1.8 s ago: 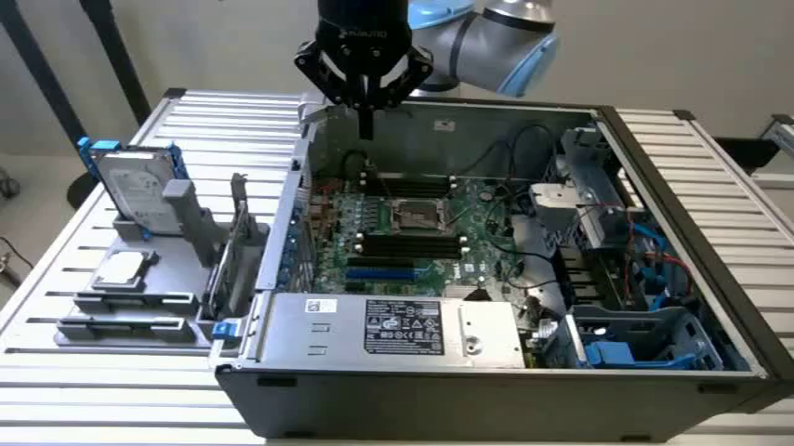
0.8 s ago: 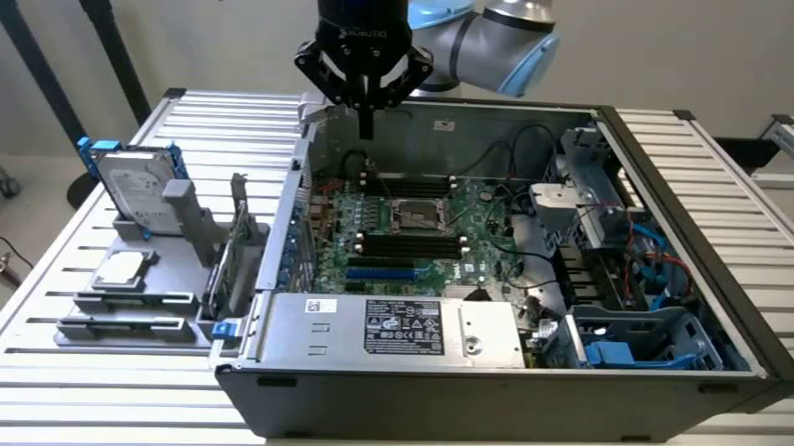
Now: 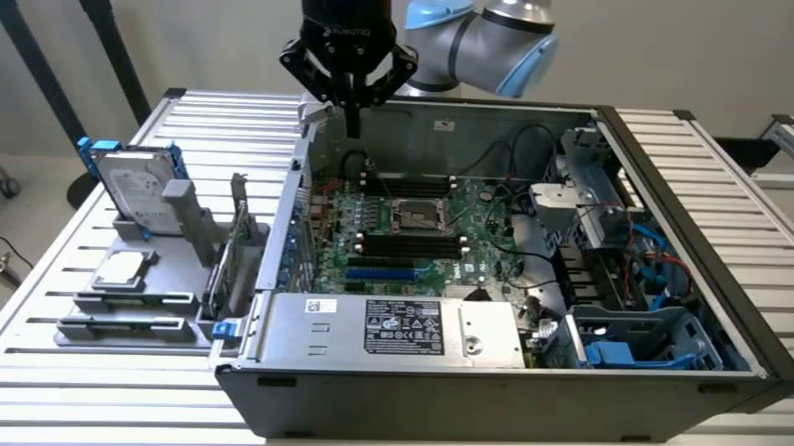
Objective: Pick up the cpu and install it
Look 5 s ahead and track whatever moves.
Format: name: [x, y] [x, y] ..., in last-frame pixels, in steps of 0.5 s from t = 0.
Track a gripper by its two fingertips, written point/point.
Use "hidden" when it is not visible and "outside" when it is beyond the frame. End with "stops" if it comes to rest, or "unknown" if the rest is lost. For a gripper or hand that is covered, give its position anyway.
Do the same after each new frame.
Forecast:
gripper: [357, 135]/[357, 135] [337, 133]/[336, 133] [316, 132]/[316, 132] [295, 131]/[295, 131] [274, 130]/[274, 130] [253, 130]/[253, 130] [232, 130]/[231, 130] [210, 130]/[210, 130] [189, 129]/[188, 129] [167, 129]/[166, 129] [145, 129]/[145, 129]

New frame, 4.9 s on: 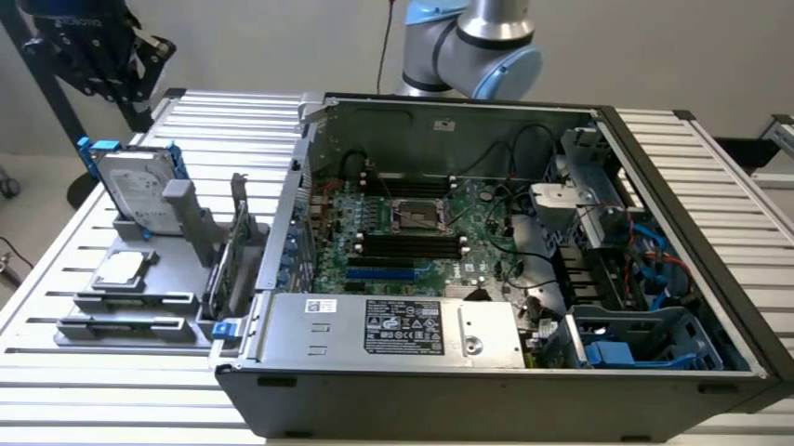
gripper: [149, 129]/[149, 129] [128, 130]/[127, 130] [107, 132]/[106, 132] [86, 137]/[85, 137] [71, 142]/[70, 142] [71, 142]/[70, 142] [71, 142]/[70, 142] [71, 142]/[70, 142] [80, 143]/[60, 141] [90, 150]/[53, 147] [91, 162]/[50, 159]

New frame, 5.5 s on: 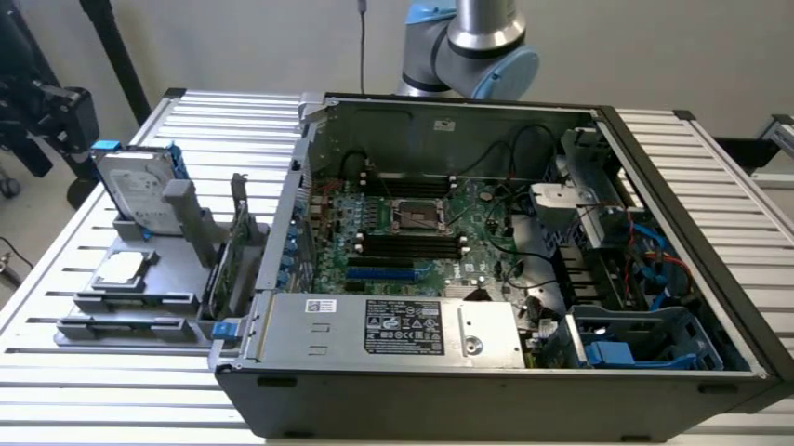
gripper: [90, 175]/[49, 171] [92, 183]/[51, 181] [96, 191]/[54, 189] [101, 198]/[54, 195] [107, 204]/[60, 202] [112, 210]/[65, 208] [116, 215]/[70, 214] [118, 222]/[73, 221] [121, 227]/[76, 227] [124, 233]/[80, 233] [128, 238]/[83, 238]

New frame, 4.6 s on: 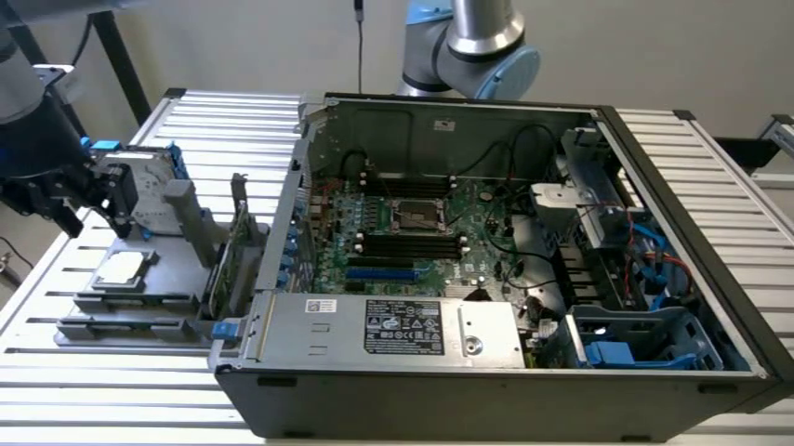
gripper: [125, 234]/[80, 234] [128, 239]/[84, 239] [131, 244]/[88, 244] [134, 249]/[91, 248] [137, 253]/[94, 253] [139, 258]/[98, 258] [139, 259]/[98, 259] stops

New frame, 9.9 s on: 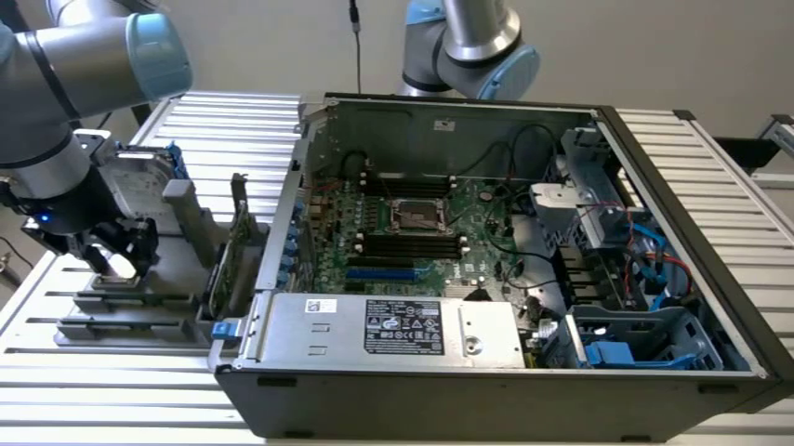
silver square CPU: [122, 269] [122, 269] [121, 268] [120, 266] [115, 259] [109, 250] [103, 239] [97, 227] [94, 214] [94, 202] [97, 186]
gripper: [143, 272]/[103, 270] [142, 272]/[105, 270] [141, 272]/[106, 270] [140, 271]/[105, 269] [137, 267]/[102, 265] [132, 257]/[96, 255] [125, 246]/[87, 244] [119, 234]/[80, 232] [117, 221]/[77, 219] [120, 208]/[78, 205] [125, 194]/[82, 191]

